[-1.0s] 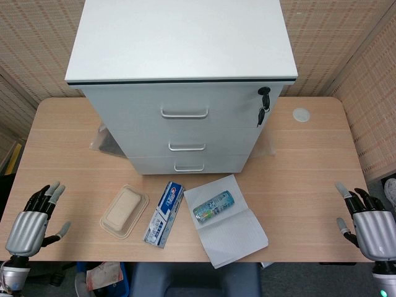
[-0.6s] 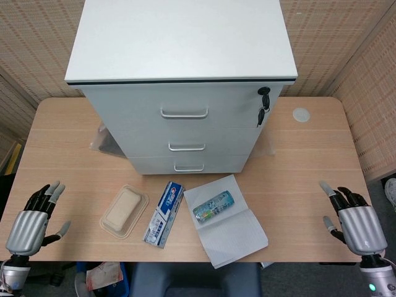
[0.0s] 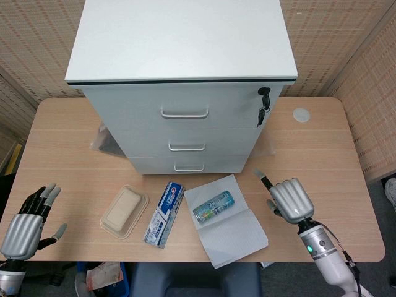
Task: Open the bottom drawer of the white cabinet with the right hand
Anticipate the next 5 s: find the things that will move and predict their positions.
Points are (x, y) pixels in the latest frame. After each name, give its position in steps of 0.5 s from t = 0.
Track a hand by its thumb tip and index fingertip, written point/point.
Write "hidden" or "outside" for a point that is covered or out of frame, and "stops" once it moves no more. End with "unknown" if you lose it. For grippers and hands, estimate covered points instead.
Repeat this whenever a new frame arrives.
white drawer with handle: (188, 162) (188, 162) (188, 162) (188, 162) (189, 166) (189, 171) (189, 177) (189, 182) (189, 185) stops
right robot hand: (269, 201)/(255, 171) (231, 202)/(210, 171) (218, 196)/(200, 167) (216, 194)/(199, 168) (215, 200)/(198, 175) (215, 209)/(198, 186) (216, 217)/(198, 195) (217, 226)/(198, 204) (218, 233)/(197, 212) (217, 238)/(195, 217) (226, 240)/(197, 212)

